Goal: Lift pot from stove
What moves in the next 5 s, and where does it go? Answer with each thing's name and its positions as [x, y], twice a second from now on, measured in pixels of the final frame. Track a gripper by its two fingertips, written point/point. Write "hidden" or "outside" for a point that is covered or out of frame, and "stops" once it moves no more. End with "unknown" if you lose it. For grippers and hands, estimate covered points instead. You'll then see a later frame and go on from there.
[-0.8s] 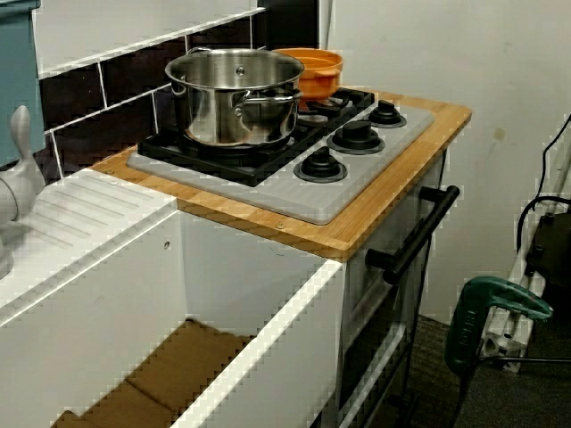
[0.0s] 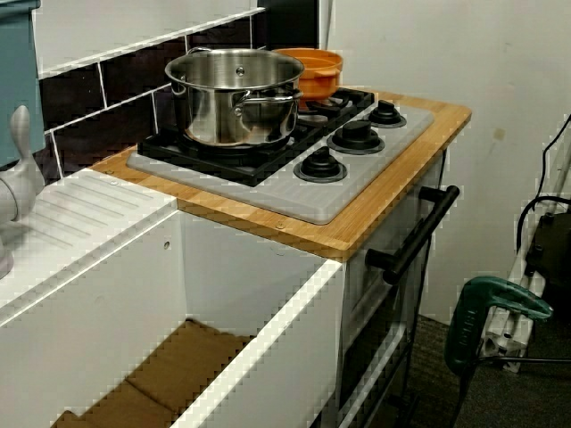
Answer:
small orange pot: [307, 75] [307, 75] [307, 75] [307, 75] [307, 75] [310, 75] [323, 74] [332, 60] [339, 37] [346, 15] [350, 1]
black robot gripper: outside outside [325, 39]/[292, 41] [313, 54]/[280, 57] [302, 70]/[268, 73] [299, 71]/[272, 75] [306, 69]/[291, 72] outside outside outside outside

